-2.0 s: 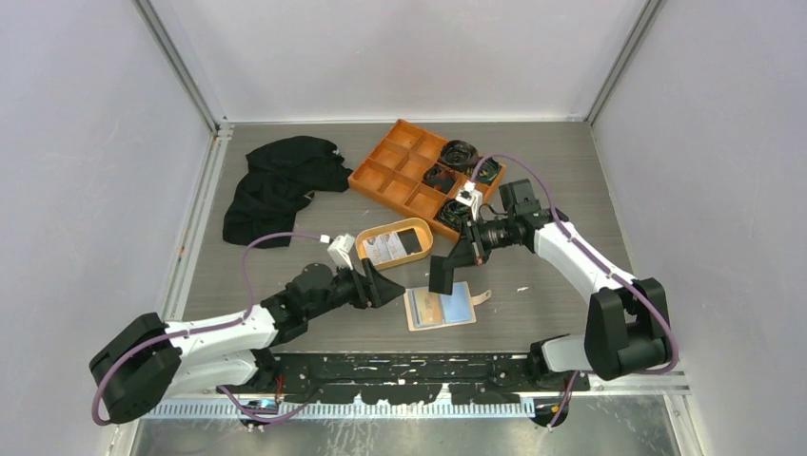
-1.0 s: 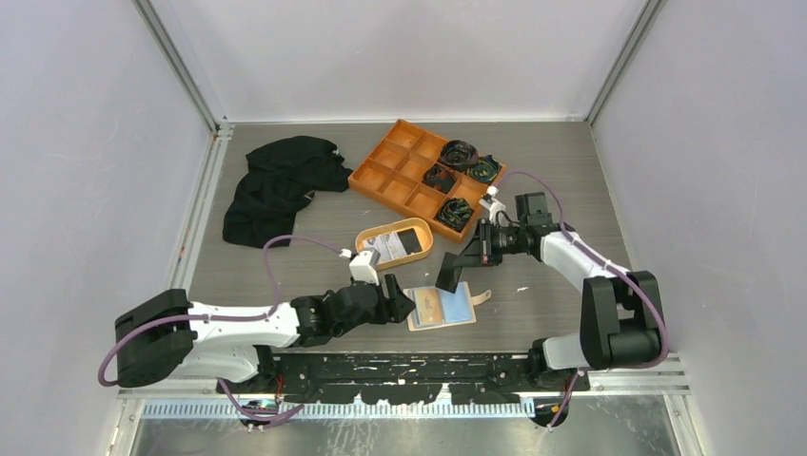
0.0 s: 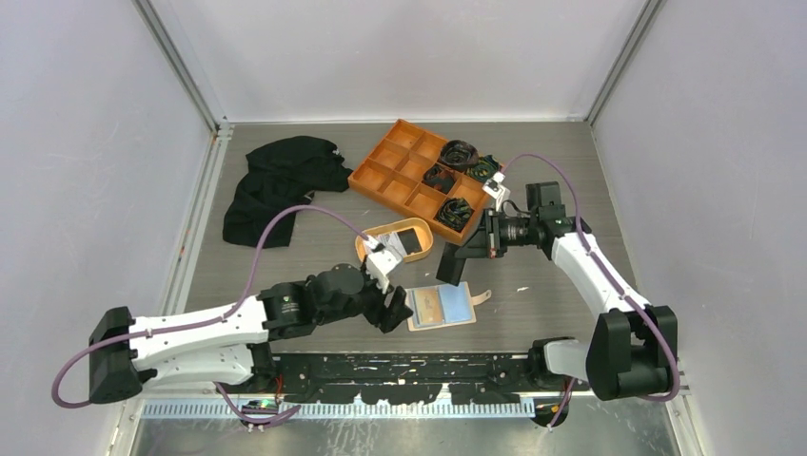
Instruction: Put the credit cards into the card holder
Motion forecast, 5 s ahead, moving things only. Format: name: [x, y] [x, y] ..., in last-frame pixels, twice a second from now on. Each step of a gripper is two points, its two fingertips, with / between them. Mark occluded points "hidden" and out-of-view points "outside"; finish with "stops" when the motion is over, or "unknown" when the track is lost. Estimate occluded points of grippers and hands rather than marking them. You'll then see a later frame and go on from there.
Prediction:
black credit card: [450, 263] [451, 264] [452, 266] [451, 269] [446, 275] [442, 279] [440, 280] stops
beige card holder with blue sleeves: [440, 306] [440, 306] [438, 303] [435, 299] [432, 296] stops
robot's left gripper: [395, 291]/[413, 312] [421, 308]/[422, 339] [429, 306]/[429, 330] [415, 299]/[419, 312] [397, 291]/[413, 313] [375, 302]/[398, 307] [379, 304]/[399, 305] [383, 301]/[402, 303] stops
robot's right gripper: [457, 254]/[457, 254] [459, 254]/[459, 254] [459, 255]/[459, 255] [457, 260]/[457, 260] [448, 268]/[448, 268] [447, 270]/[447, 270] stops

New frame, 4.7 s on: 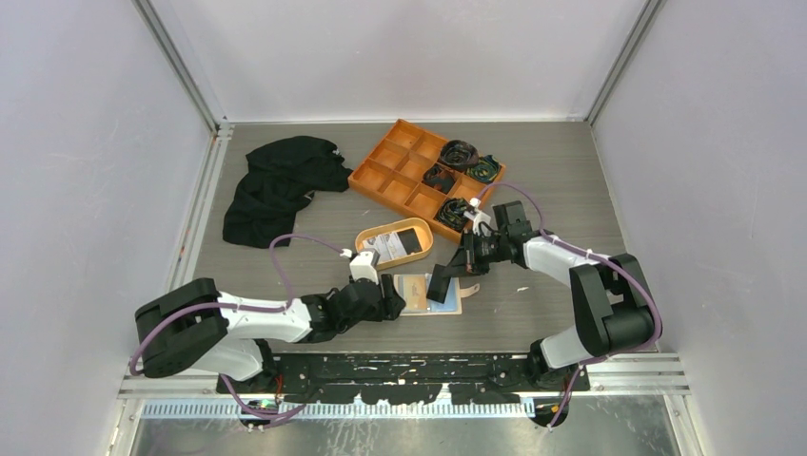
black credit card: [439, 283] [436, 285] [436, 285] [438, 282] [438, 281] [437, 284] [434, 288] [427, 294] [422, 294] stops
robot's left gripper: [385, 300]/[403, 301] [388, 301]/[405, 302] [388, 301]/[405, 302] [389, 301]/[406, 302] [389, 301]/[406, 302] [392, 302]/[408, 302] [394, 301]/[409, 301] [395, 300]/[408, 300] [396, 300]/[409, 300] [396, 301]/[409, 301] [414, 298]/[426, 301]
robot's right gripper: [443, 275]/[443, 275] [440, 275]/[441, 275] [441, 276]/[442, 276] [444, 272]/[444, 272] [443, 272]/[443, 272] [442, 275]/[442, 275] [438, 281]/[438, 281] [431, 286]/[431, 287] [423, 284]/[423, 284] stops

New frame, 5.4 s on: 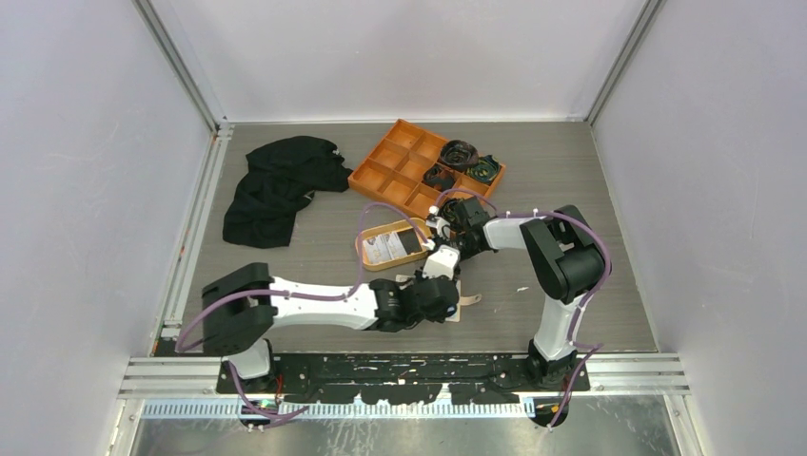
robot's left gripper: [436, 298]/[447, 303] [432, 297]/[445, 303] [424, 298]/[437, 302] [420, 301]/[431, 306] [382, 296]/[392, 299] [375, 292]/[386, 294] [383, 294]/[394, 296] [374, 300]/[385, 301] [365, 304]/[387, 302] [382, 300]/[398, 296] [397, 296]/[407, 292]
robot's right gripper: [418, 285]/[419, 286] [418, 285]/[421, 286] [418, 285]/[423, 287] [420, 283]/[430, 284] [429, 279]/[435, 278] [432, 292]/[434, 290] [425, 290]/[426, 288] [428, 279]/[430, 276] [429, 292]/[431, 283] stops

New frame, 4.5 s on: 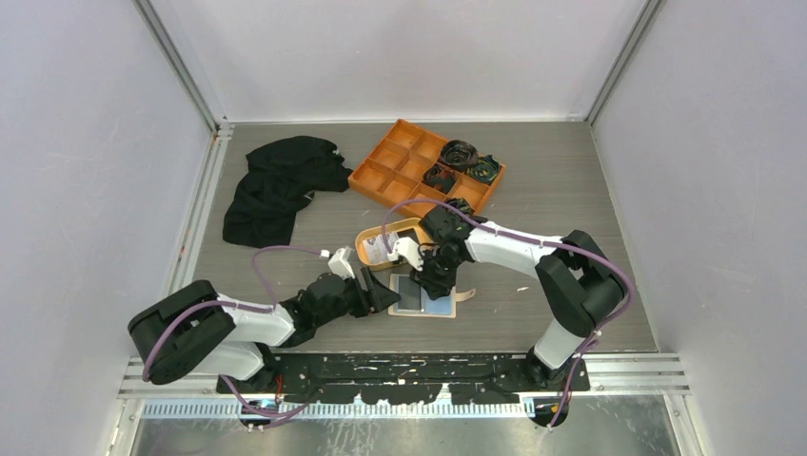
beige card holder with blue sleeves: [422, 296] [431, 295] [432, 295] [434, 295] [408, 297] [398, 304] [403, 308] [407, 306] stops
robot's left gripper: [383, 299]/[398, 296] [398, 295]/[407, 292] [406, 296]/[412, 294] [411, 298]/[415, 297] [387, 297]/[393, 296] [384, 299]/[390, 301] [388, 304]/[405, 312] [401, 313]/[422, 322] [401, 309]/[405, 310] [399, 311]/[404, 311] [384, 300]/[394, 301]
robot's right gripper: [432, 298]/[433, 289] [431, 295]/[432, 288] [432, 296]/[433, 290] [432, 297]/[433, 291] [438, 274]/[442, 266] [443, 260]/[448, 251] [449, 255]/[454, 246] [449, 257]/[453, 249] [442, 293]/[440, 285] [428, 316]/[427, 311] [437, 303]/[435, 295]

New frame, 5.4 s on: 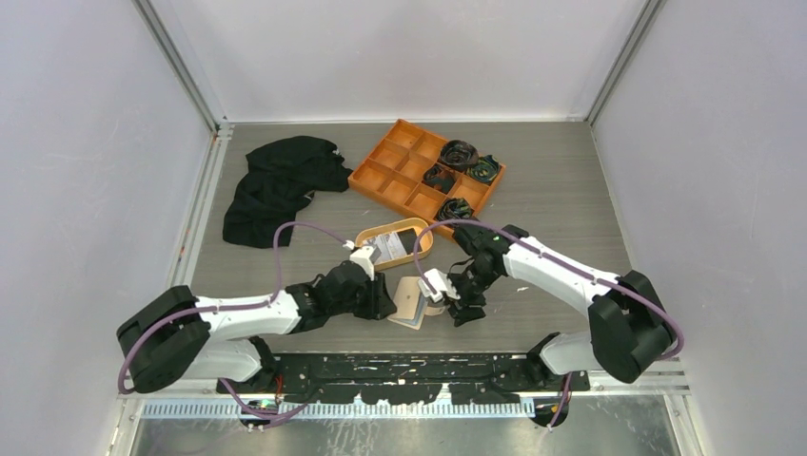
beige card holder with blue sleeves: [409, 304] [409, 304] [431, 291] stops
robot's left gripper: [385, 306]/[395, 308] [389, 308]/[399, 310] [412, 307]/[421, 308] [416, 303]/[424, 304] [412, 302]/[421, 303] [412, 303]/[421, 304] [409, 298]/[418, 300] [417, 283]/[423, 284] stops
robot's right gripper: [455, 325]/[444, 306] [443, 311]/[441, 308] [451, 281]/[448, 271] [445, 262]/[459, 234] [456, 273]/[466, 270] [454, 270]/[459, 269] [456, 269]/[457, 269] [454, 268]/[455, 268] [454, 268]/[456, 267] [457, 266]/[460, 264] [460, 267]/[466, 265]

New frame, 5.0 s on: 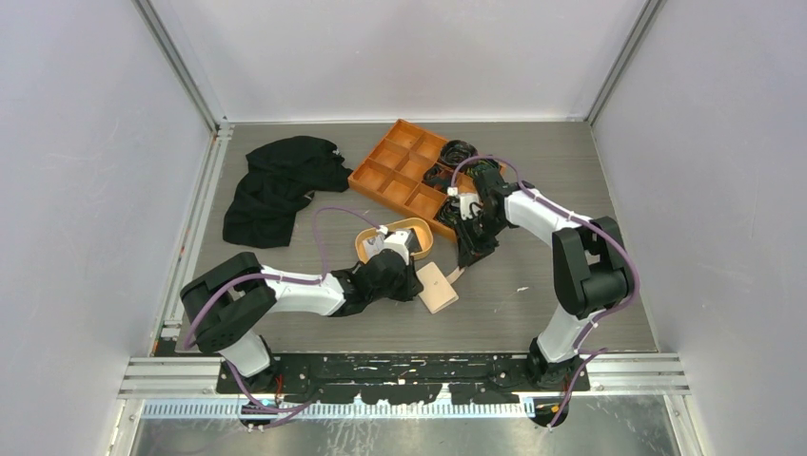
beige card holder with blue sleeves: [435, 288] [435, 288] [436, 288] [440, 289] [440, 290] [440, 291] [440, 291] [439, 291] [428, 297] stops
robot's left gripper: [420, 287]/[422, 287] [420, 287]/[422, 287] [420, 287]/[422, 287] [425, 290]/[428, 290] [428, 291]/[430, 291] [430, 293]/[432, 293] [428, 293]/[431, 294] [399, 285]/[412, 293] [392, 294]/[404, 306] [399, 292]/[408, 295] [404, 292]/[407, 292]
robot's right gripper: [461, 266]/[467, 264] [460, 267]/[463, 267] [458, 268]/[458, 268] [445, 276]/[445, 275] [445, 281]/[446, 281] [444, 283]/[445, 283] [444, 283]/[444, 283] [443, 283]/[443, 283] [429, 289]/[429, 289] stops

